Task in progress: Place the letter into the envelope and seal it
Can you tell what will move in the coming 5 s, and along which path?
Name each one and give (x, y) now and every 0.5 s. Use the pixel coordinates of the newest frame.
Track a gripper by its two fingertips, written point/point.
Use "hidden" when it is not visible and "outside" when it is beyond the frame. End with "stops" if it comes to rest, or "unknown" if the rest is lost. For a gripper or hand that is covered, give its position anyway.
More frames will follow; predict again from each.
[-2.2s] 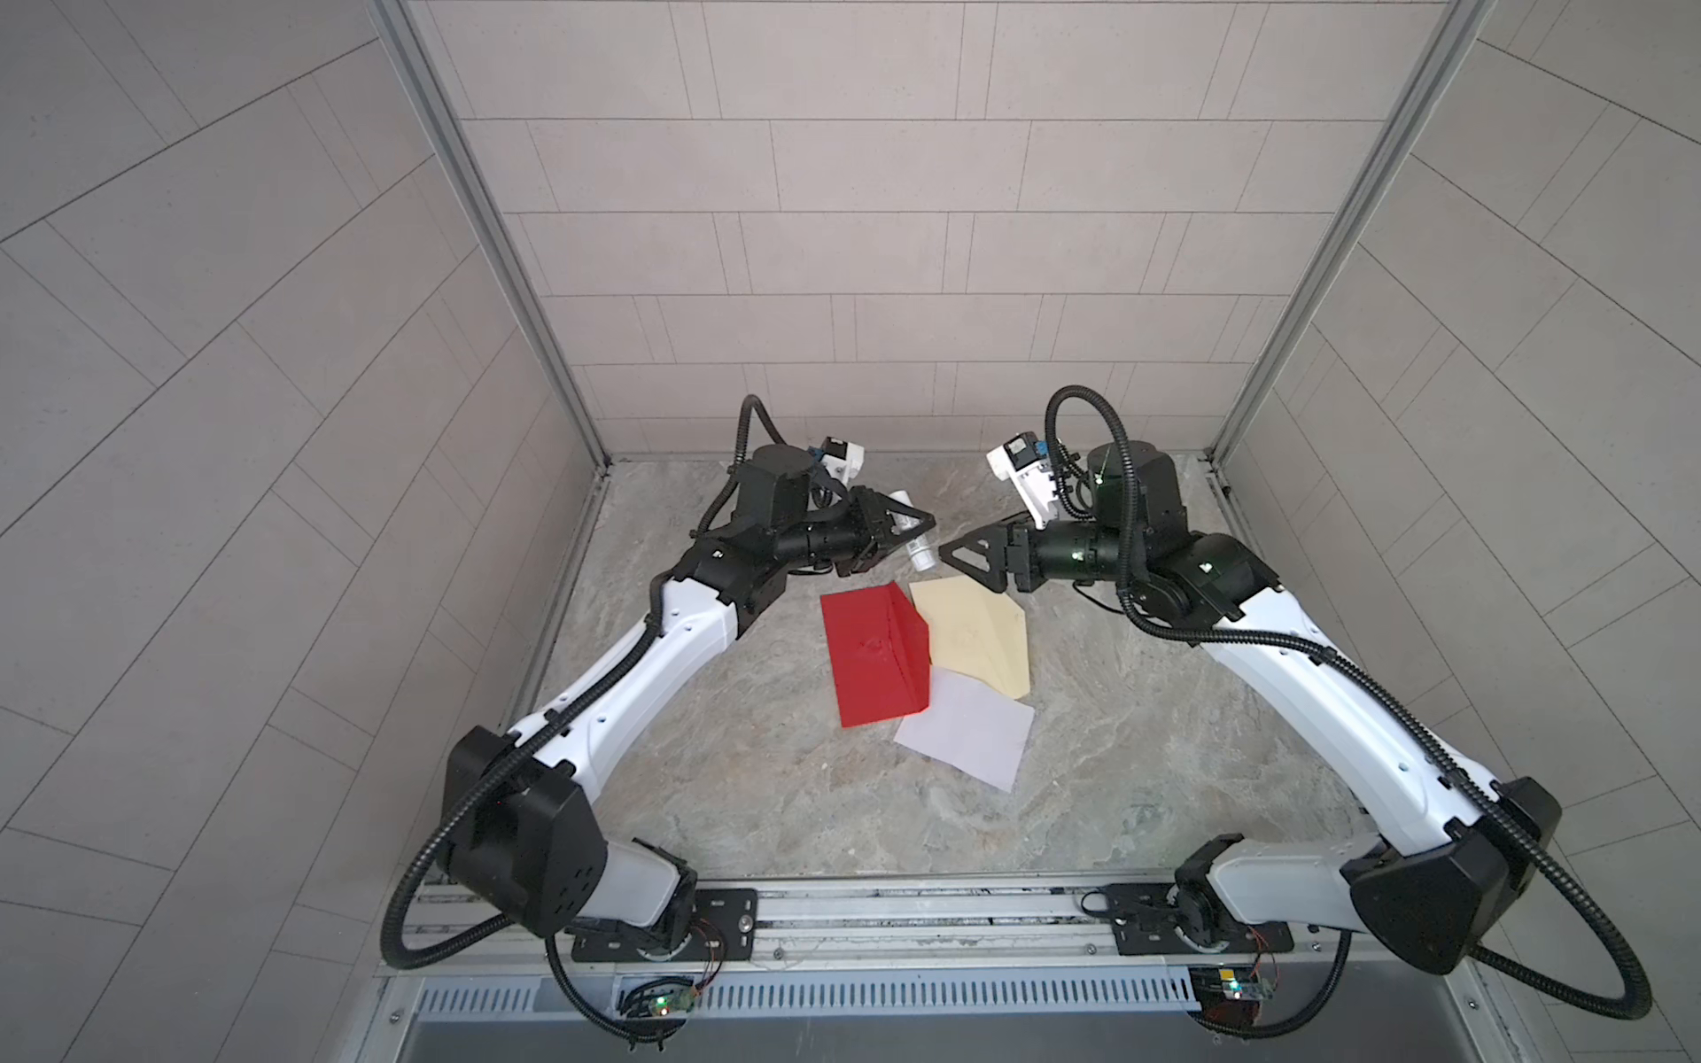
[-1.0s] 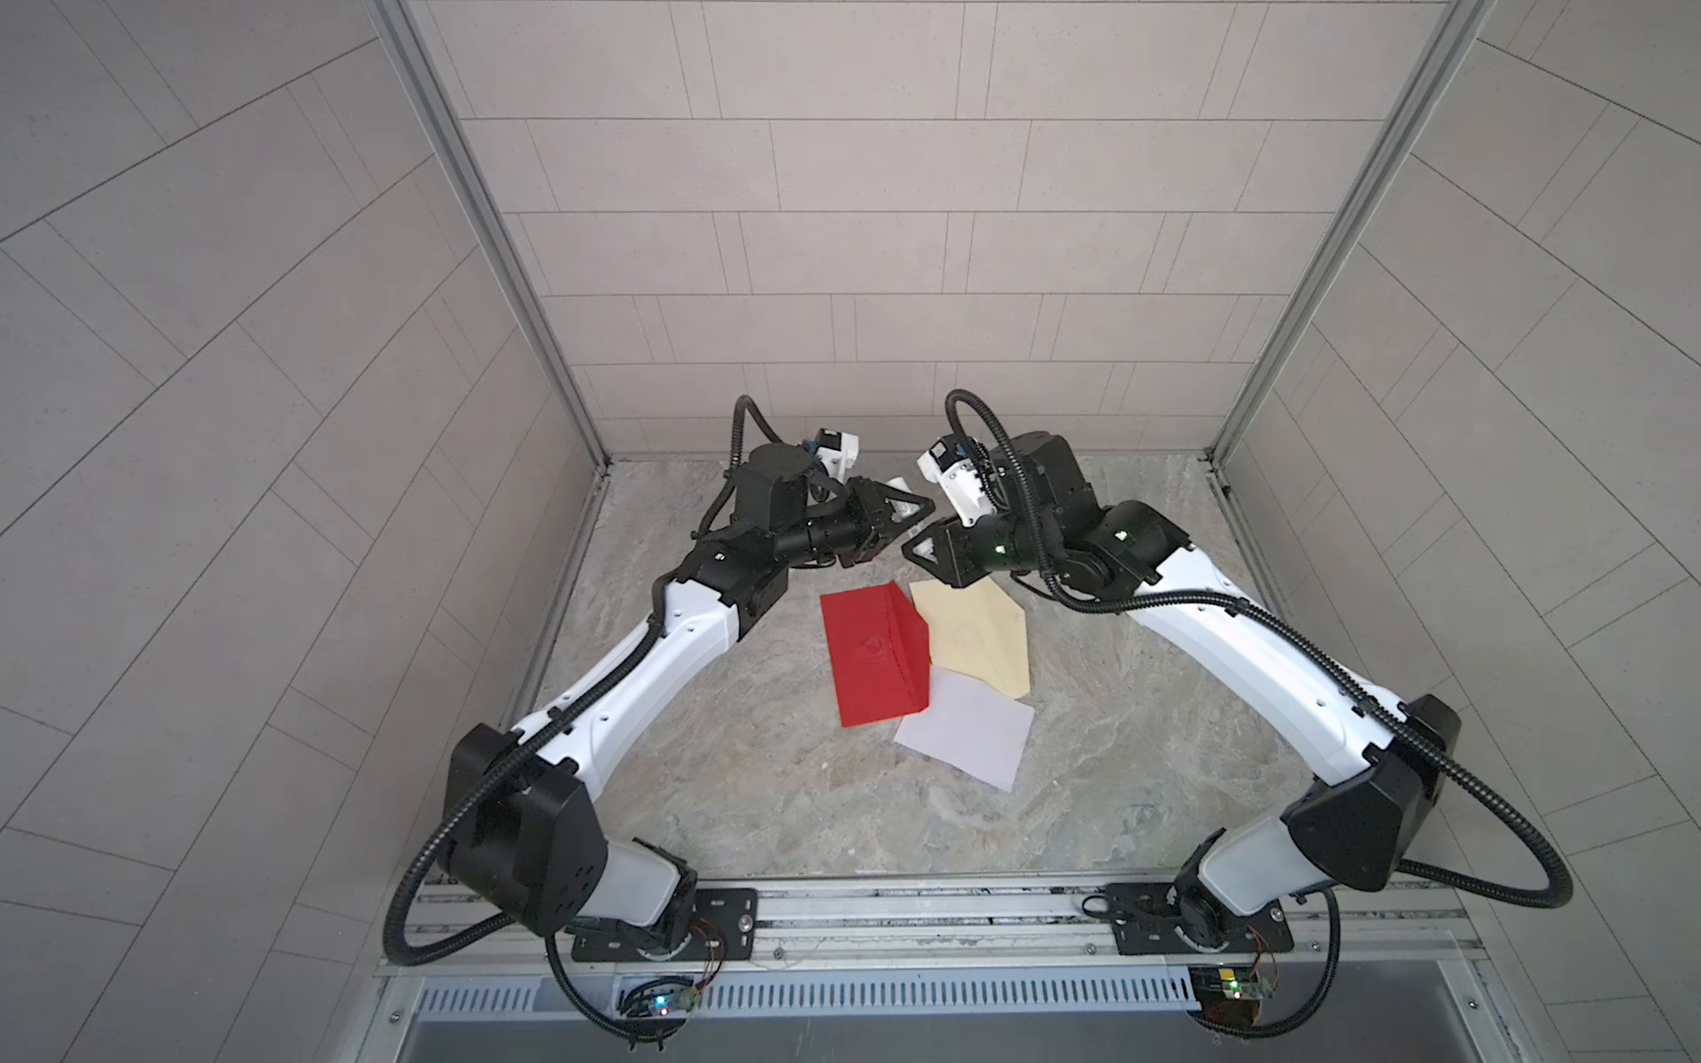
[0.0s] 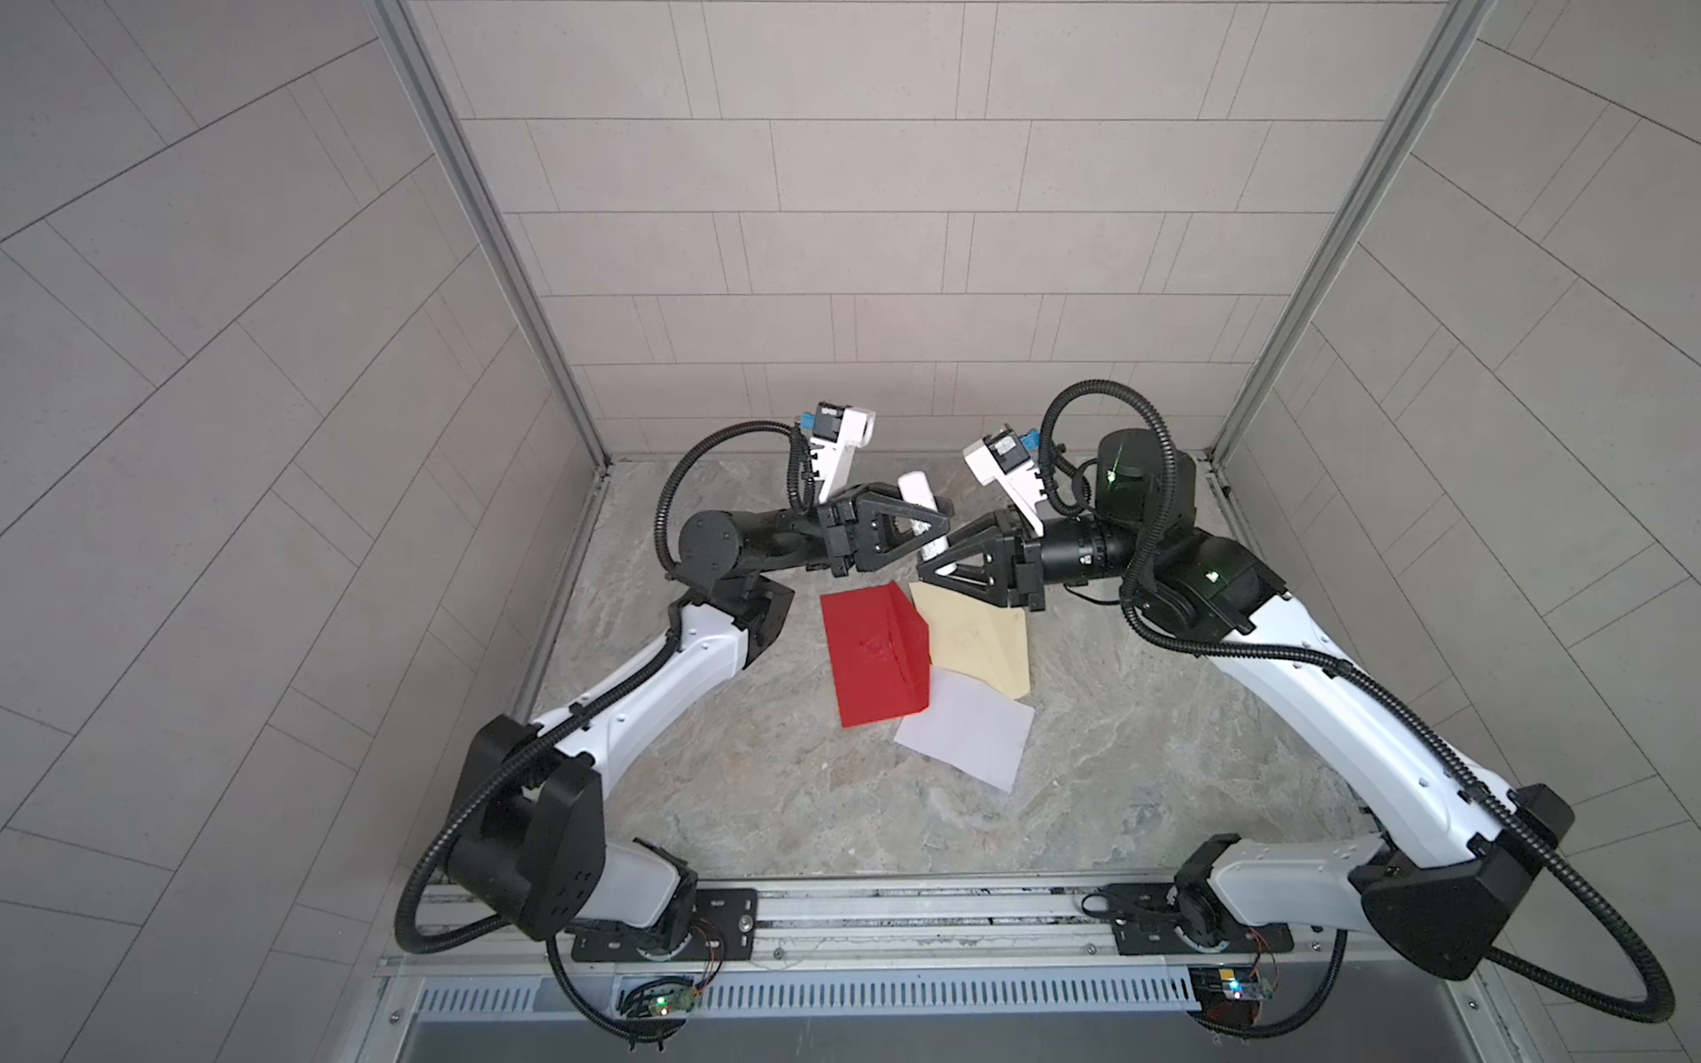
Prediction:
white glue stick: (928, 518) (912, 492) (910, 499) (917, 492) (919, 488) (917, 486) (923, 486) (925, 543) (898, 631) (887, 636) (885, 640)
left gripper: (949, 518)/(946, 529) (938, 478)/(933, 486) (931, 480)/(922, 492) (933, 468)/(921, 489) (932, 463)/(919, 489) (928, 464)/(916, 491) (914, 467)/(902, 506) (856, 535)/(845, 571) (819, 625)/(803, 642) (822, 651)/(808, 664) (837, 668)/(823, 683)
right gripper: (917, 561)/(920, 577) (925, 547)/(978, 598) (922, 517)/(958, 565) (917, 499)/(950, 543) (914, 490)/(939, 528) (914, 485)/(932, 514) (919, 490)/(931, 507) (918, 542)/(928, 552) (890, 626)/(904, 634) (879, 631)/(892, 639) (874, 635)/(890, 643)

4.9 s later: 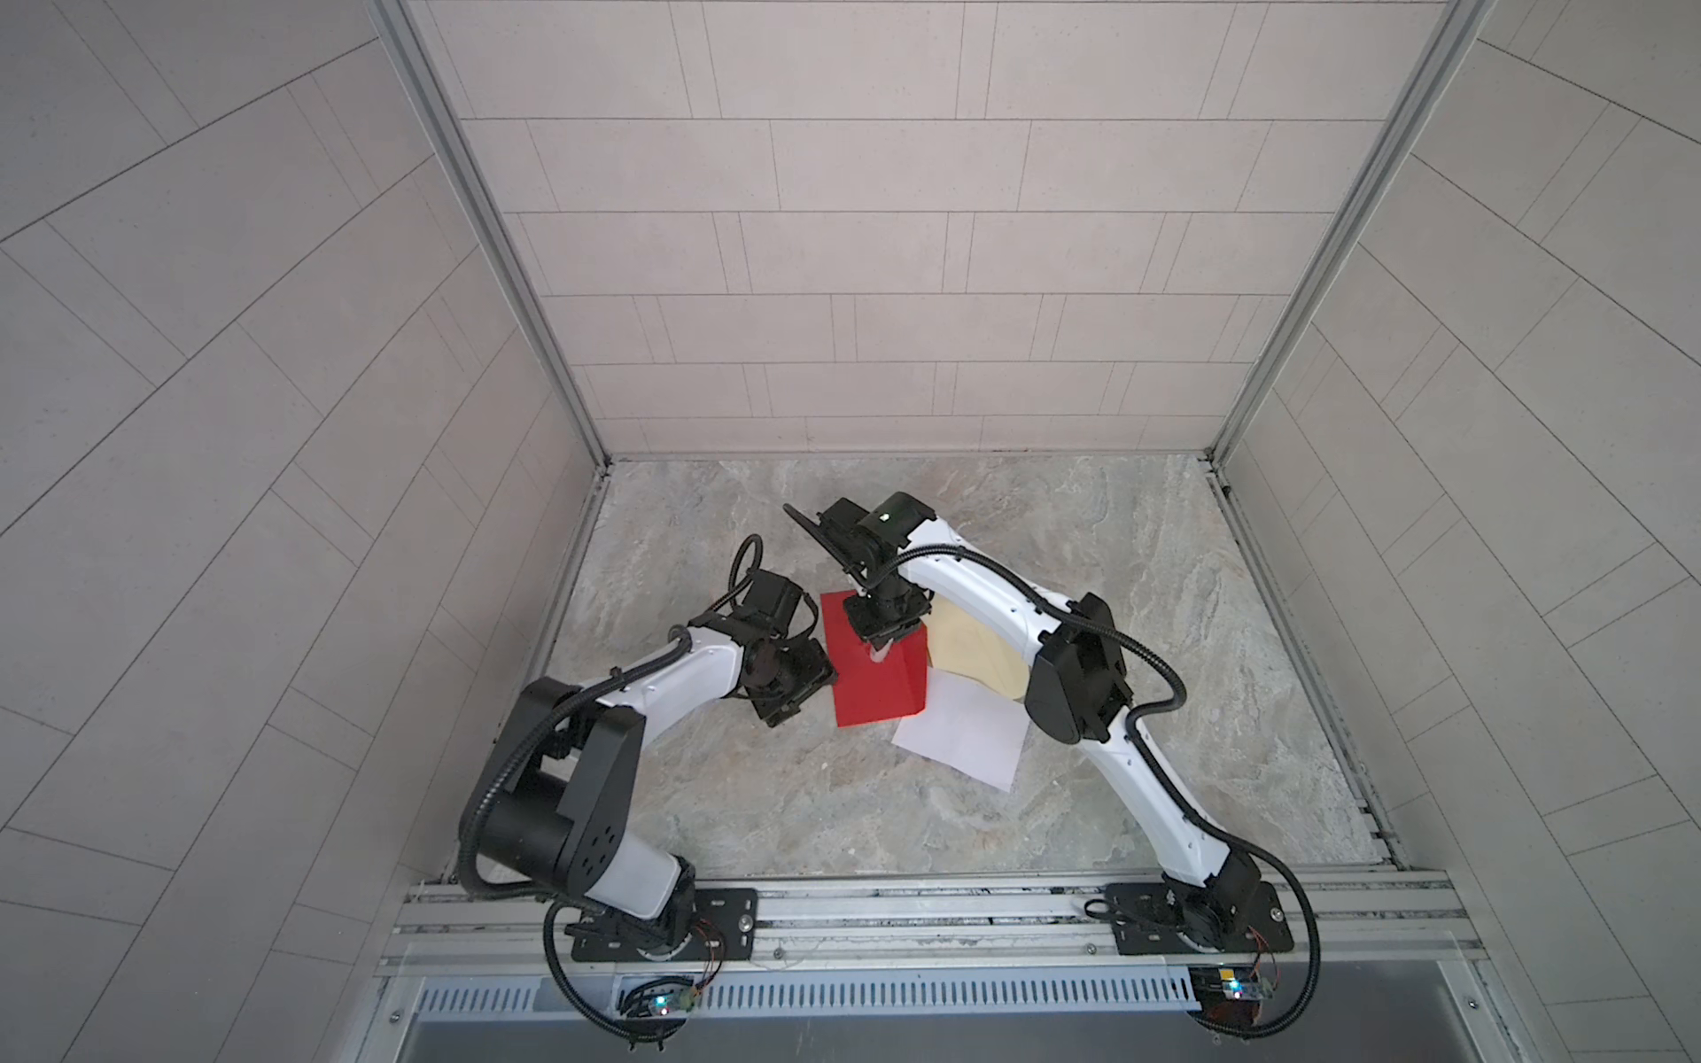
white glue stick: (885, 640) (885, 637) (885, 635) (885, 633) (887, 637) (894, 631) (901, 623) (930, 585) (978, 632) (998, 653) (1003, 654)
white letter sheet: (962, 725) (954, 719) (949, 715) (964, 717) (965, 730) (967, 739) (970, 745) (973, 749) stops
left gripper: (835, 670)/(821, 686) (845, 660)/(831, 674) (847, 663)/(835, 674) (864, 667)/(856, 682) (861, 678)/(853, 694) (861, 680)/(854, 697) (864, 680)/(858, 698) (866, 680)/(861, 699) (874, 682)/(869, 699) stops
right gripper: (874, 635)/(890, 643) (871, 635)/(889, 641) (867, 637)/(886, 642) (871, 629)/(887, 637) (878, 629)/(892, 637) (886, 624)/(897, 633) (895, 617)/(902, 626) (925, 582)/(930, 593) (963, 628)/(972, 642) (975, 628)/(982, 646) (950, 626)/(956, 643)

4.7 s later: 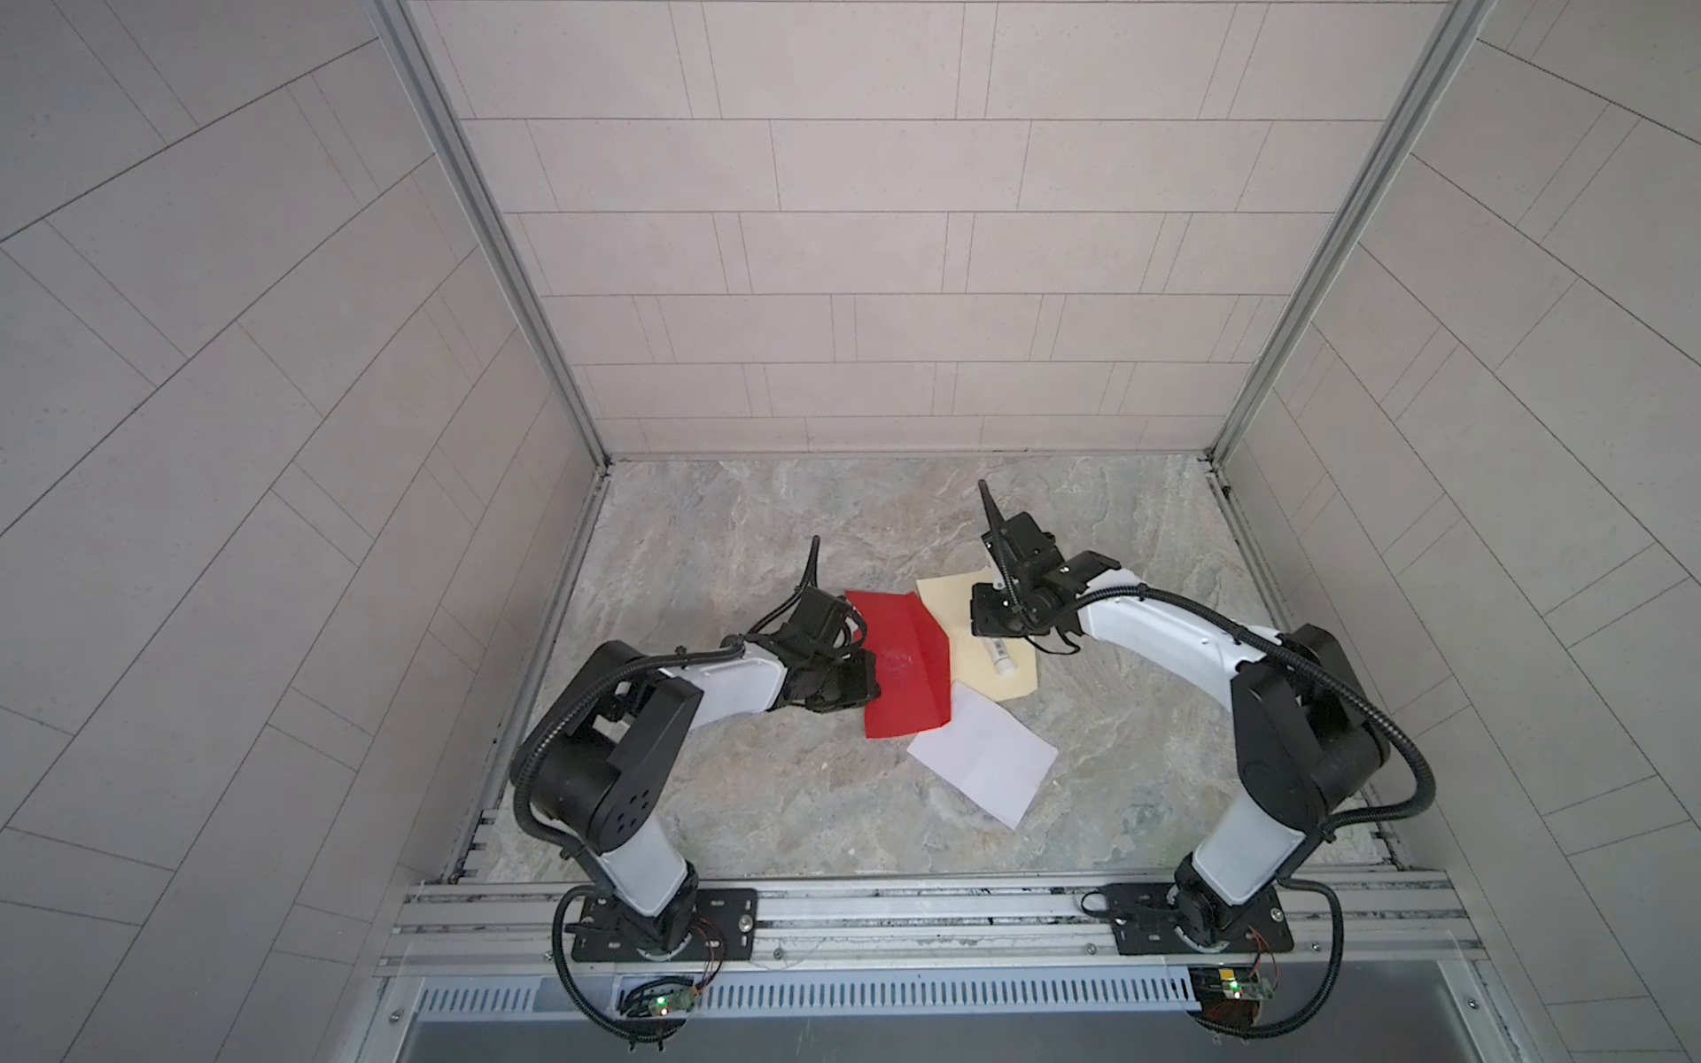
left gripper: (880, 683)/(874, 699) (882, 683)/(877, 699) (883, 684)/(878, 699) (885, 685)/(879, 699) (879, 678)/(872, 690) (871, 669)/(863, 680) (869, 667)/(861, 678) (869, 667)/(861, 678) (868, 660)/(860, 671) (867, 651)/(859, 662) (909, 681)/(900, 701)
right gripper: (973, 617)/(978, 635) (936, 632)/(941, 648) (911, 638)/(916, 654) (896, 644)/(901, 660) (893, 646)/(898, 662) (893, 646)/(898, 662) (887, 645)/(893, 661) (877, 643)/(884, 659) (886, 631)/(893, 647) (901, 617)/(906, 633) (947, 680)/(963, 696)

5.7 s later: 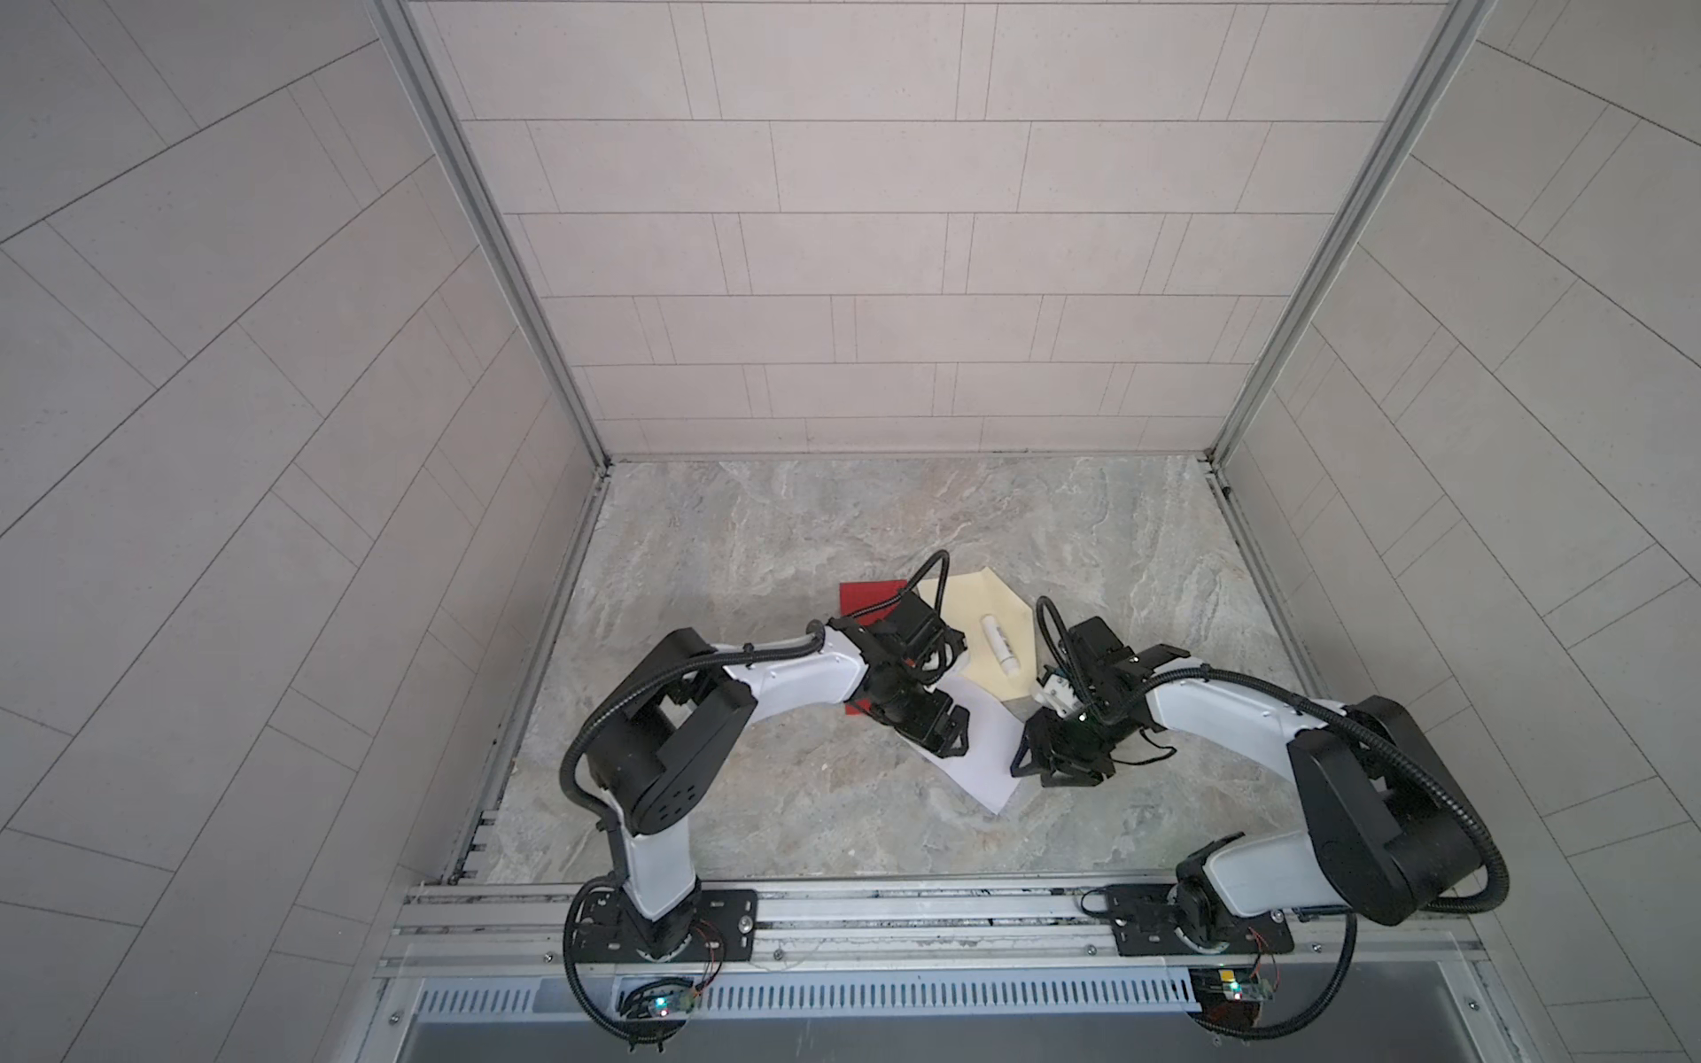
white letter sheet: (973, 744) (974, 705) (975, 667) (982, 634) (988, 622) (986, 622) (998, 609) (1026, 605) (1031, 629) (1018, 645) (1002, 643)
left gripper: (967, 723)/(957, 755) (966, 697)/(958, 720) (965, 672)/(959, 686) (973, 649)/(969, 658) (980, 640)/(977, 648) (978, 642)/(975, 650) (971, 630)/(966, 642) (956, 628)/(951, 642) (957, 629)/(950, 641) (967, 626)/(957, 636) (967, 605)/(971, 625)
right gripper: (1010, 768)/(1042, 784) (1001, 725)/(1030, 742) (992, 682)/(1017, 700) (986, 640)/(998, 654) (985, 613)/(990, 624) (991, 614)/(995, 625) (1008, 605)/(1011, 615) (1029, 600)/(1032, 611) (1033, 622)/(1038, 633) (1022, 637)/(1027, 647) (1005, 636)/(1010, 647)

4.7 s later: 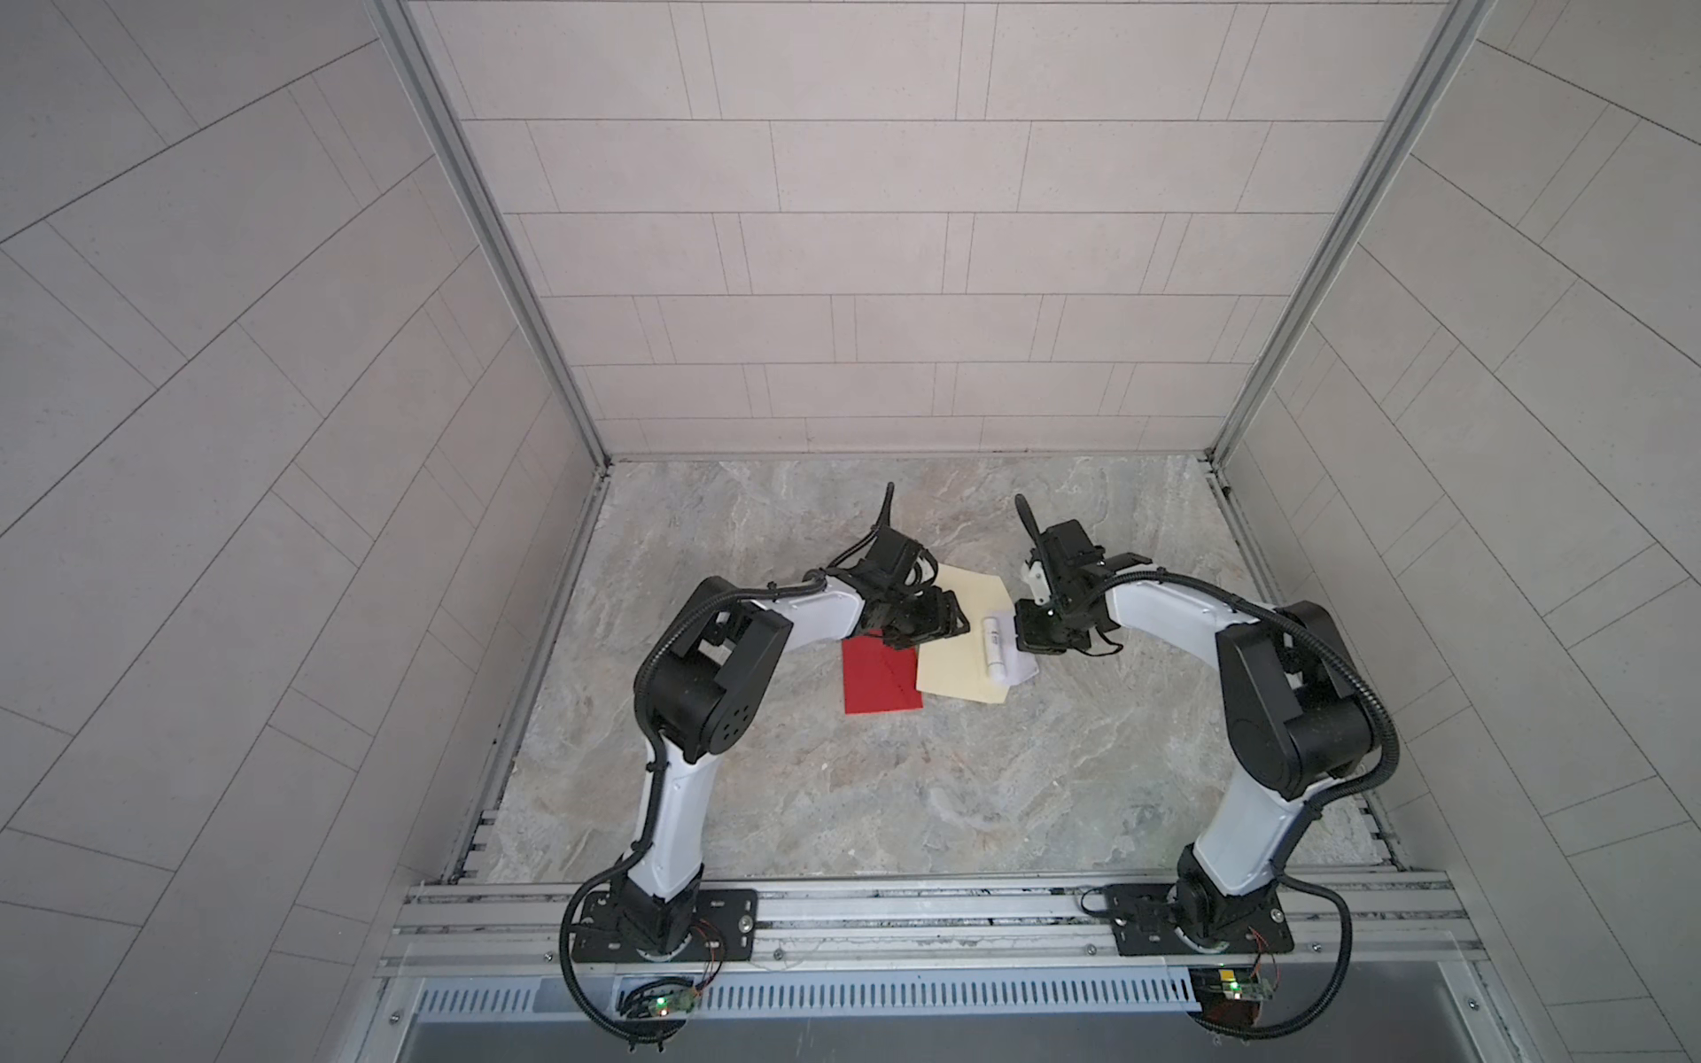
white glue stick: (991, 648) (978, 648) (971, 646) (966, 644) (960, 641) (958, 639) (957, 638) (972, 640) stops
white letter sheet: (1013, 646) (995, 641) (987, 638) stops
left gripper: (970, 625)/(960, 635) (966, 591)/(979, 617) (960, 585)/(981, 612) (953, 585)/(978, 611) (947, 585)/(976, 609) (949, 581)/(978, 606) (952, 577)/(981, 603) (940, 583)/(963, 614) (921, 585)/(943, 619) (929, 579)/(951, 613) (945, 572)/(966, 604)
right gripper: (1015, 638)/(1021, 648) (998, 636)/(1003, 646) (987, 633)/(993, 644) (978, 630)/(985, 641) (969, 628)/(976, 638) (969, 628)/(977, 639) (970, 630)/(978, 640) (983, 639)/(989, 649) stops

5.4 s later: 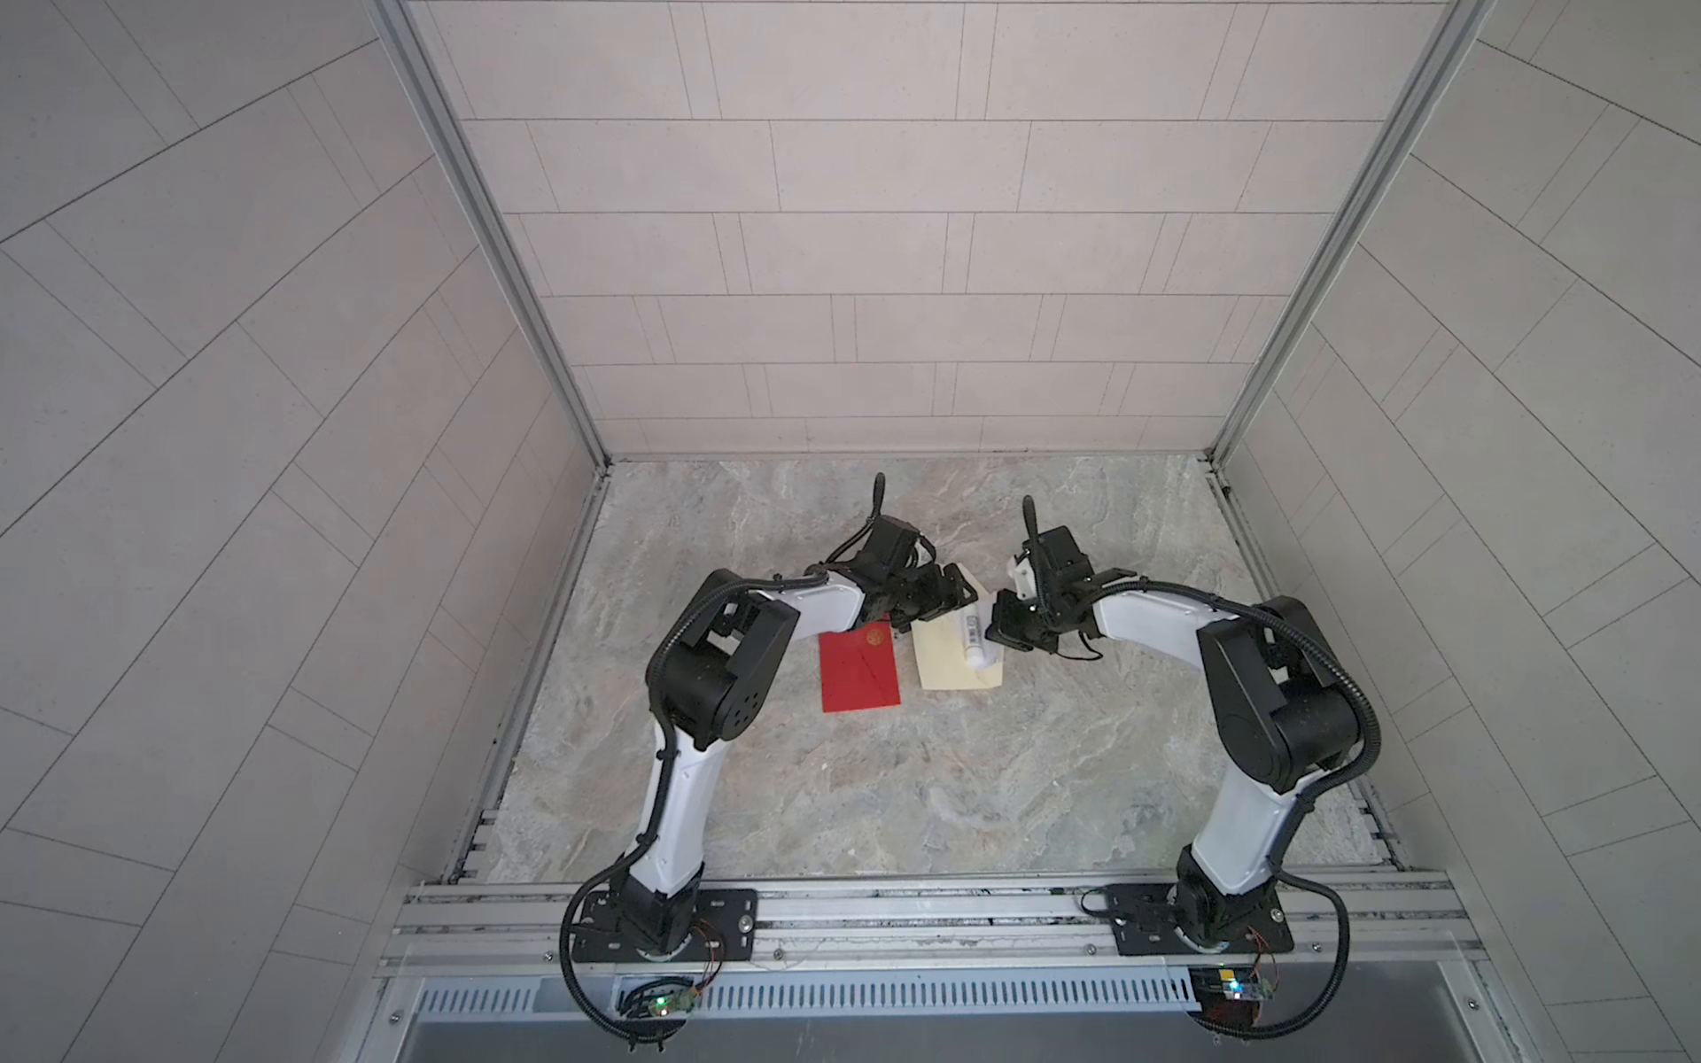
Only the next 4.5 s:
left gripper: (957, 566)/(978, 598) (949, 577)/(970, 611) (941, 577)/(962, 611) (945, 601)/(953, 619) (941, 624)/(944, 633) (943, 634)/(942, 642) (949, 632)/(947, 642) (952, 636)/(949, 647) (953, 642)/(952, 653) (951, 611)/(967, 633)

